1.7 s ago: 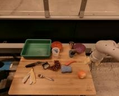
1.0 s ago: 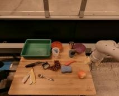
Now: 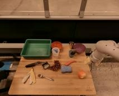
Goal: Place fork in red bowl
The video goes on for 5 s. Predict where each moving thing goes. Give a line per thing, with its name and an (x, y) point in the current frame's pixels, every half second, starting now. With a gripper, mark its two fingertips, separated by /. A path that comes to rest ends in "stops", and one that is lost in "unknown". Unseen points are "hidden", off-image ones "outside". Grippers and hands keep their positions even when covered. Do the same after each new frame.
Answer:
robot's right gripper: (86, 64)/(97, 65) (84, 64)/(96, 64) (71, 66)/(82, 62) (59, 70)/(69, 64) (60, 70)/(69, 64) (56, 70)/(65, 62) (44, 69)/(52, 60) (37, 72)/(44, 62) (36, 74)/(43, 64) (34, 78)/(41, 67) (36, 79)/(42, 69)

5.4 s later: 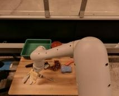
metal fork: (46, 78) (46, 78) (46, 78) (46, 78) (46, 78) (46, 78) (46, 78) (46, 78) (45, 80) (45, 80) (46, 75)
robot's right gripper: (36, 79)/(43, 70) (36, 79)/(43, 70) (37, 80)/(44, 71) (37, 81)/(44, 72) (37, 82)/(44, 72) (37, 82)/(44, 72) (37, 82)/(44, 72) (38, 82)/(44, 74) (40, 78)/(41, 77) (41, 78)/(41, 78) (42, 73)/(43, 73)

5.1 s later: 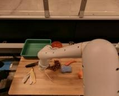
metal fork: (47, 74) (49, 63) (52, 54) (53, 51) (53, 49) (51, 42) (50, 35) (52, 35) (53, 36) (54, 37) (54, 38)
robot's right gripper: (43, 72)/(43, 71) (46, 61)/(47, 61) (49, 50)/(49, 49) (50, 47)/(51, 46) (50, 47)/(51, 46) (48, 39)/(48, 38) (48, 30)/(48, 30) (50, 32)/(50, 32) (52, 33)/(52, 33) (53, 35)/(53, 34) (52, 36)/(53, 36)

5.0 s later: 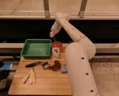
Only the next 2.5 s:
metal fork: (54, 38) (55, 39) (55, 40) (57, 42) (56, 41) (55, 42)
robot's right gripper: (52, 36)/(53, 36) (52, 36)/(53, 36) (53, 37)/(53, 36) (55, 38)/(55, 38) (54, 38)/(55, 37) (53, 38)/(54, 38)

